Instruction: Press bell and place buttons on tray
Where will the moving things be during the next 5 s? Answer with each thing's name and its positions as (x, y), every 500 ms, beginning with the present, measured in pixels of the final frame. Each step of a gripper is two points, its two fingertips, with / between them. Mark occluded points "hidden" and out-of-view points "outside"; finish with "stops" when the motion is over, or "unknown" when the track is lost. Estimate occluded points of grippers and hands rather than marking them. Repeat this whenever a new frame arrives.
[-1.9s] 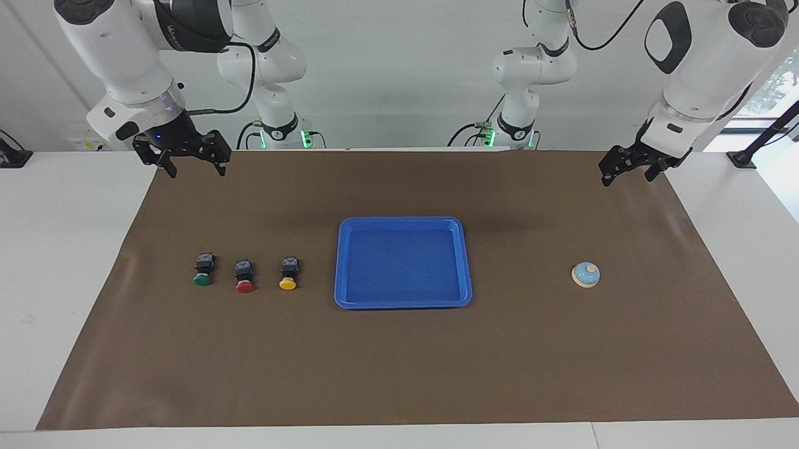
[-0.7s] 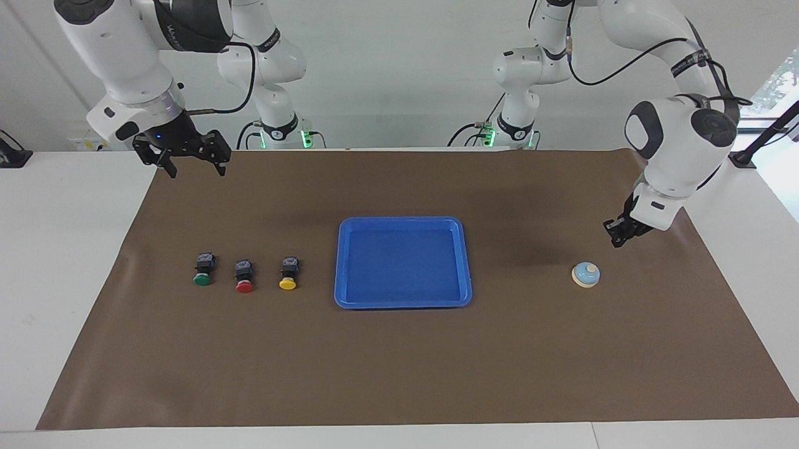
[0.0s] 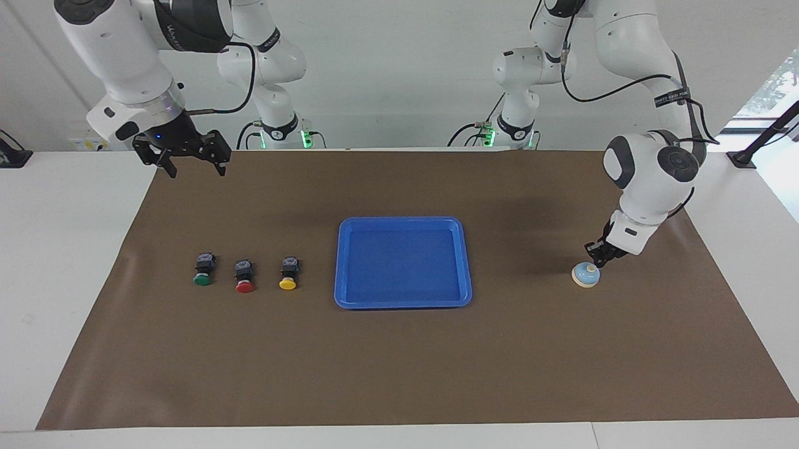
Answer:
robot's left gripper: (599, 267)/(600, 267) (595, 267)/(595, 267) (611, 220)/(633, 217) (608, 197)/(647, 191) (606, 188)/(644, 182) (604, 184)/(642, 179) (605, 184)/(643, 178) (606, 184)/(644, 178) (604, 184)/(643, 179) (600, 181)/(640, 177) (598, 181)/(639, 177)
robot's right gripper: (175, 173)/(220, 172) (175, 173)/(220, 172) (175, 173)/(220, 172) (175, 173)/(220, 172) (175, 173)/(220, 172) (174, 173)/(220, 172) (146, 174)/(191, 176) (96, 215)/(138, 216) (123, 250)/(162, 248) (164, 263)/(202, 260) (176, 262)/(212, 259)

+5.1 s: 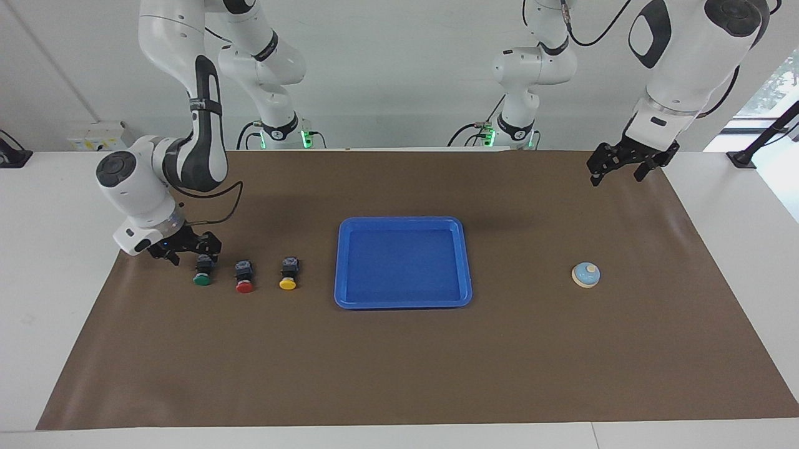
green push button: (204, 268) (204, 268) (207, 268) (256, 257) (351, 246) (369, 252) stops
red push button: (243, 276) (243, 276) (243, 276) (243, 276) (243, 276) (243, 276) (243, 276) (243, 276) (243, 276) (243, 276) (263, 271)
robot's right gripper: (177, 263)/(213, 260) (186, 268)/(218, 266) (194, 271)/(210, 269) (264, 253)/(281, 253) (359, 241)/(374, 241) (361, 250)/(377, 251) (302, 247)/(339, 250) (202, 266)/(240, 261) (215, 274)/(252, 266) (222, 278)/(257, 270) (235, 278)/(251, 275)

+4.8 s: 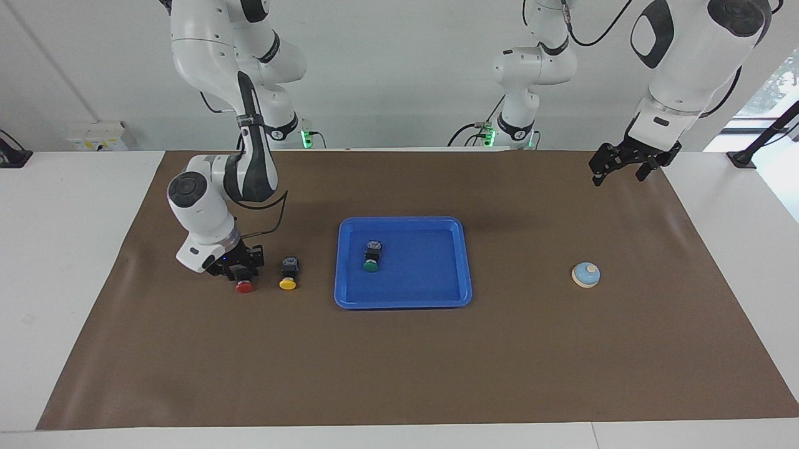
red push button: (243, 276) (296, 263) (369, 251) (400, 256) stops
yellow push button: (288, 273) (288, 273) (288, 273) (288, 273) (288, 273) (288, 273) (288, 273) (290, 273) (319, 265) (393, 252) (427, 254)
robot's right gripper: (231, 278)/(254, 274) (257, 271)/(273, 269) (370, 243)/(386, 244) (395, 256)/(410, 257) (357, 253)/(392, 255) (284, 265)/(320, 264) (268, 274)/(303, 272) (280, 275)/(302, 273) (299, 267)/(316, 265) (396, 250)/(412, 250) (424, 249)/(440, 250)

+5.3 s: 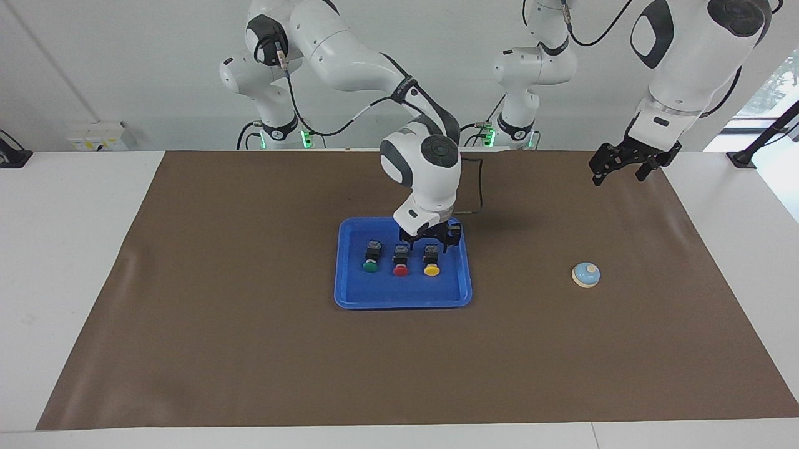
robot's left gripper: (601, 181)/(641, 177) (601, 181)/(641, 177) (601, 181)/(641, 177) (601, 181)/(641, 177) (601, 181)/(641, 177) (602, 182)/(640, 177) (616, 198)/(623, 197) (604, 254)/(605, 254) (595, 271)/(595, 271) (596, 264)/(597, 264) (608, 205)/(638, 202)
robot's right gripper: (414, 249)/(442, 251) (362, 247)/(402, 250) (221, 204)/(267, 204) (192, 202)/(237, 200) (198, 195)/(241, 193) (193, 194)/(236, 192) stops

